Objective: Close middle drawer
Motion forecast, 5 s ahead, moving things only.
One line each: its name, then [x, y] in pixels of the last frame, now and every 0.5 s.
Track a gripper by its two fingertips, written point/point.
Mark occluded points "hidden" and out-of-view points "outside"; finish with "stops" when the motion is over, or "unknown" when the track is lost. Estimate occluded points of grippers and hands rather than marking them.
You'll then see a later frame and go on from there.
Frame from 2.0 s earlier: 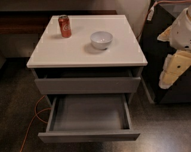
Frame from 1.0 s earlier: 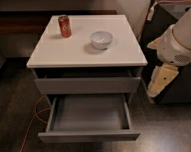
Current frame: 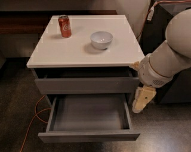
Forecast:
robot gripper: [130, 66]/[135, 111] [124, 72]/[134, 117] [122, 76]/[132, 120] [118, 84]/[129, 126] [114, 93]/[124, 134] [110, 102]/[120, 141] [110, 112]/[120, 150] [109, 120]/[117, 151] [106, 127]/[113, 151] [105, 140]/[107, 146] [105, 144]/[106, 146]

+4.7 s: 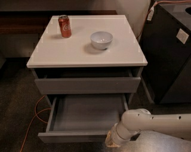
gray drawer: [89, 117] [89, 117] [89, 117] [89, 117] [89, 117] [89, 116] [89, 115] [89, 111] [89, 107] [89, 104] [89, 102]
robot gripper: [106, 143]/[107, 145] [105, 144]/[106, 146] [105, 144]/[106, 146] [105, 142]/[106, 145] [105, 141]/[106, 144] [106, 139]/[107, 141] [107, 136]/[108, 138] [109, 130]/[110, 132] [110, 125]/[110, 128] [110, 123]/[110, 125] [110, 120]/[110, 122]

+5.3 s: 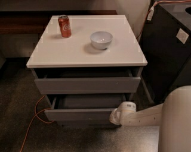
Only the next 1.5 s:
gray drawer: [89, 100] [89, 99] [89, 96] [89, 94]
robot gripper: [110, 118]/[110, 121] [110, 117]/[110, 119] [111, 114]/[112, 116] [113, 111]/[113, 113]

